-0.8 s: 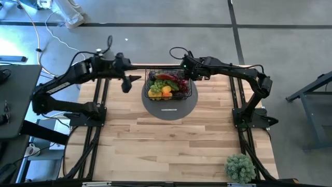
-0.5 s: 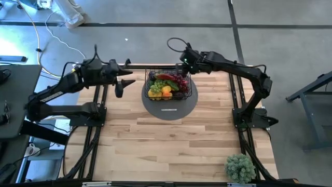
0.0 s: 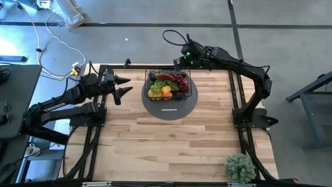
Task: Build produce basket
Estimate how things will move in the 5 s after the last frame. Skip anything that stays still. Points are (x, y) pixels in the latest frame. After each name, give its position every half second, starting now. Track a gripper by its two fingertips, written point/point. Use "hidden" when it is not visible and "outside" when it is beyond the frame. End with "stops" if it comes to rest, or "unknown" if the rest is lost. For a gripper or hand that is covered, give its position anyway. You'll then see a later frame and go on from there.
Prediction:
robot's left gripper: (131, 80)/(133, 86) (127, 84)/(129, 90) (126, 87)/(128, 92) (129, 93)/(130, 99) (130, 96)/(130, 102) stops
robot's right gripper: (180, 61)/(186, 60) (182, 59)/(188, 58) (184, 52)/(189, 51) (201, 45)/(206, 42) (215, 65)/(219, 62) (211, 81)/(214, 78) (206, 96)/(207, 91) (209, 100)/(210, 95) (209, 104)/(209, 99) (208, 106)/(209, 102) (208, 106)/(208, 102)

